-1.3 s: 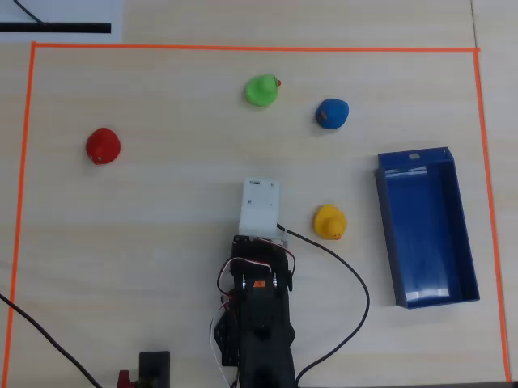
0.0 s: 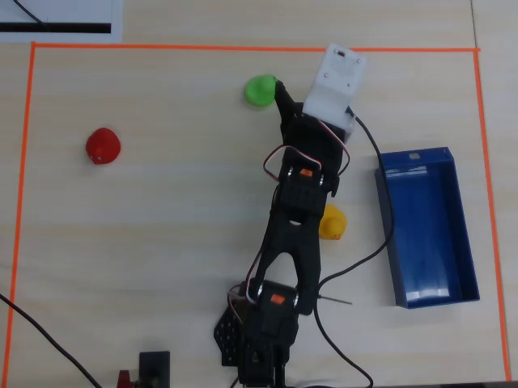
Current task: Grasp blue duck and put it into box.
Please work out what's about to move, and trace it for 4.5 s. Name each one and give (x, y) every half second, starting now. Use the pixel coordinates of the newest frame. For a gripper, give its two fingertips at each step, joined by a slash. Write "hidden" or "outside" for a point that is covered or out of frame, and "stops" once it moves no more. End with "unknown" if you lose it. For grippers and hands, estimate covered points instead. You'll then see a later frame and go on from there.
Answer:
blue rubber duck: hidden (332, 114) hidden hidden hidden (426, 242) stops
gripper: (325, 98)/(287, 82) (347, 110)/(314, 93) (341, 122)/(333, 119) (414, 105)/(409, 101) (440, 196)/(435, 192) (431, 174)/(403, 145) (298, 92)/(298, 92) (238, 208)/(238, 208) (246, 240)/(246, 240) (247, 239)/(246, 239)

